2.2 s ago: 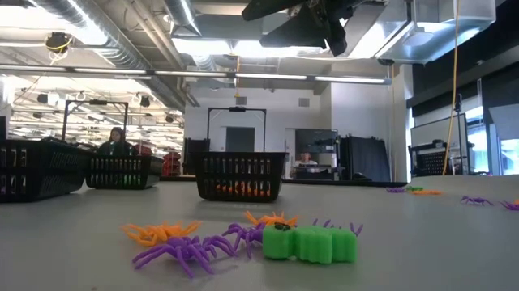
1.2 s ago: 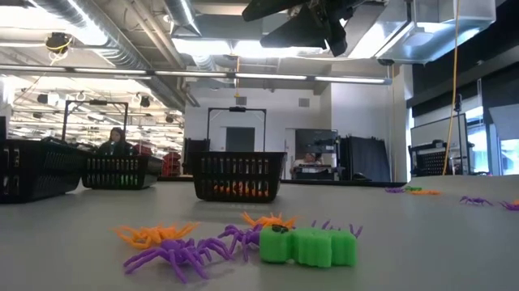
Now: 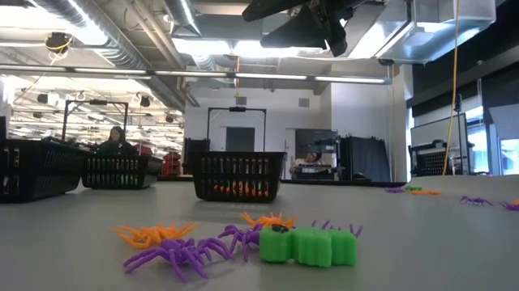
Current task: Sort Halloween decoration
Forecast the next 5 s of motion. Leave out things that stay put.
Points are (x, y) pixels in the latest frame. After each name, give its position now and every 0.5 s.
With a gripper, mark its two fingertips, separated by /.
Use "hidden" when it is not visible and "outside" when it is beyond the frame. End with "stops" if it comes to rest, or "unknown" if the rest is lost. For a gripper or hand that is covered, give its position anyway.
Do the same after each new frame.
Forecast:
orange toy spider: hidden hidden hidden hidden hidden (105, 54) (173, 121) (242, 188) stops
robot's left gripper: outside outside outside outside outside (153, 45)/(153, 45) (248, 92)/(247, 92) (224, 105)/(221, 99) outside outside outside
robot's right gripper: (244, 21)/(261, 47) (244, 21)/(261, 47) (244, 21)/(261, 47) (244, 21)/(261, 47) (244, 21)/(261, 47) (249, 18)/(265, 43) outside/(314, 3) stops

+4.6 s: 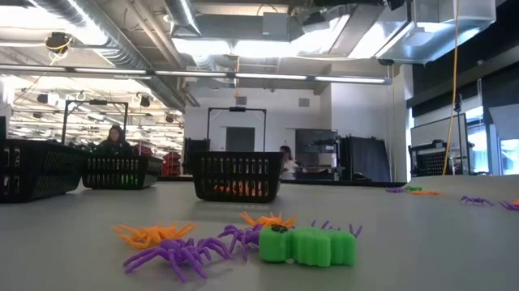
orange toy spider: (242, 188) (242, 188) (248, 188) (252, 188) stops
orange toy spider: hidden hidden hidden hidden hidden hidden (193, 70) (239, 124) (250, 178) (250, 188) (250, 188)
robot's left gripper: outside outside outside outside outside outside (154, 70)/(154, 70) (243, 64)/(241, 63) (202, 59)/(193, 48) outside outside

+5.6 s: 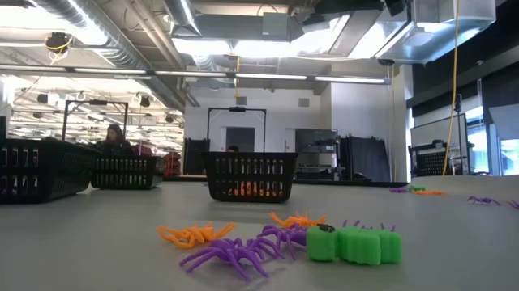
robot's right gripper: outside/(315, 12) (292, 2)/(309, 23) (283, 13)/(301, 33) stops

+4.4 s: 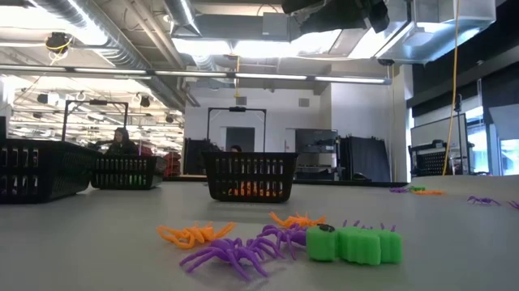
purple toy spider: hidden hidden hidden hidden (154, 80) (86, 102) (33, 138) (19, 173) (13, 188) stops
robot's left gripper: outside outside outside outside (165, 78)/(165, 78) (66, 99)/(66, 99) (19, 134)/(6, 130) outside outside outside outside
robot's right gripper: (284, 12)/(301, 32) (283, 12)/(301, 32) (283, 12)/(301, 32) (283, 11)/(300, 32) (281, 7)/(298, 30) (279, 9)/(296, 32) (272, 7)/(290, 31) stops

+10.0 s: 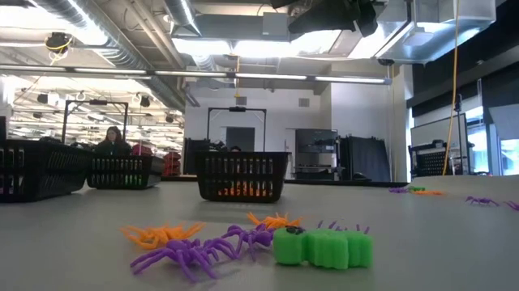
green plastic toy: hidden hidden hidden hidden hidden hidden hidden hidden (118, 61) (139, 93) (133, 162)
robot's left gripper: outside outside outside outside outside outside outside outside (110, 59)/(109, 58) (139, 94)/(140, 94) (132, 136)/(132, 136)
robot's right gripper: (272, 8)/(289, 32) (272, 8)/(289, 32) (272, 7)/(289, 32) (267, 21)/(285, 43) (266, 19)/(284, 41) (266, 19)/(284, 41) (266, 19)/(284, 41) (267, 19)/(285, 41) (265, 21)/(283, 42) (262, 26)/(281, 46) (261, 30)/(280, 49)

